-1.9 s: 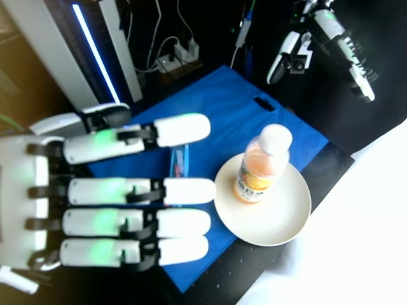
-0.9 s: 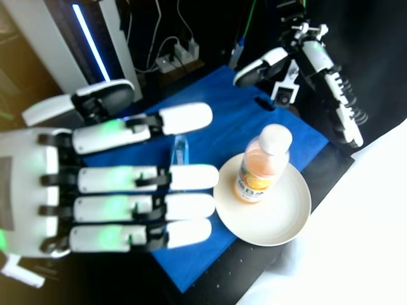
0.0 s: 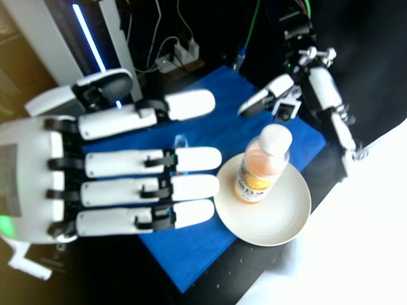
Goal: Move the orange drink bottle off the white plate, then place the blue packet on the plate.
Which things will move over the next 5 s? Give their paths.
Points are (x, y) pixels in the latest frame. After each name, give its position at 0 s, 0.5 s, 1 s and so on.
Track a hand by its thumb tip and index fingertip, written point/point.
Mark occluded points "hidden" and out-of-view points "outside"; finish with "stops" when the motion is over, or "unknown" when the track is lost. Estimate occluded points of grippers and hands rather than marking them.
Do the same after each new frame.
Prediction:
orange drink bottle: (261, 165) (261, 165) (261, 165) (262, 163) (264, 158) (273, 122) (264, 86) (245, 70) (238, 74) (234, 82) (230, 90)
left robot hand: (130, 78)/(213, 101) (137, 79)/(219, 104) (138, 79)/(219, 103) (139, 79)/(220, 102) (142, 79)/(222, 102) (144, 80)/(223, 103) (144, 80)/(222, 101) (144, 81)/(222, 106) (145, 81)/(223, 108) stops
right robot hand: (240, 114)/(350, 176) (238, 137)/(335, 200) (229, 141)/(319, 208) (226, 145)/(298, 207) (231, 147)/(270, 191) (239, 114)/(274, 156) (231, 77)/(263, 117) (217, 61)/(243, 97) (212, 65)/(236, 100) (209, 72)/(231, 108) (205, 80)/(227, 116)

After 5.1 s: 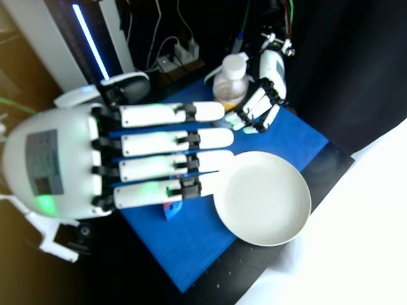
blue packet: (177, 177) (177, 177) (177, 177) (177, 177) (177, 177) (177, 177) (177, 177) (178, 177) (181, 178) (204, 176) (230, 177)
left robot hand: (148, 81)/(223, 110) (149, 81)/(223, 110) (147, 84)/(222, 107) (145, 99)/(220, 104) (150, 120)/(226, 133) (152, 134)/(211, 160) (161, 155)/(202, 162) (168, 162)/(195, 162) (172, 160)/(199, 160) (196, 160)/(224, 158) (225, 163)/(254, 162)
right robot hand: (205, 81)/(226, 118) (205, 80)/(227, 118) (206, 73)/(234, 116) (210, 60)/(260, 107) (225, 50)/(299, 108) (227, 46)/(305, 101) (226, 45)/(303, 100) (227, 45)/(301, 100) (228, 46)/(302, 101) (231, 45)/(306, 96) (235, 41)/(310, 90)

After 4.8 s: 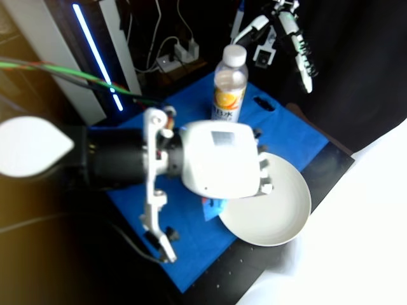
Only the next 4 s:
blue packet: (224, 174) (240, 182) (258, 186) (264, 182) (261, 193) (266, 193) stops
left robot hand: (218, 160)/(247, 158) (235, 168)/(266, 169) (253, 173)/(287, 179) (258, 172)/(293, 178) (252, 180)/(294, 189) (246, 168)/(325, 193) (242, 147)/(354, 173) (216, 105)/(303, 106) (190, 62)/(252, 40)
right robot hand: (233, 43)/(310, 91) (238, 39)/(310, 88) (239, 36)/(312, 85) (239, 31)/(312, 83) (238, 30)/(312, 82) (237, 31)/(309, 84) (242, 33)/(312, 85) (275, 19)/(336, 48) (308, 4)/(360, 11)

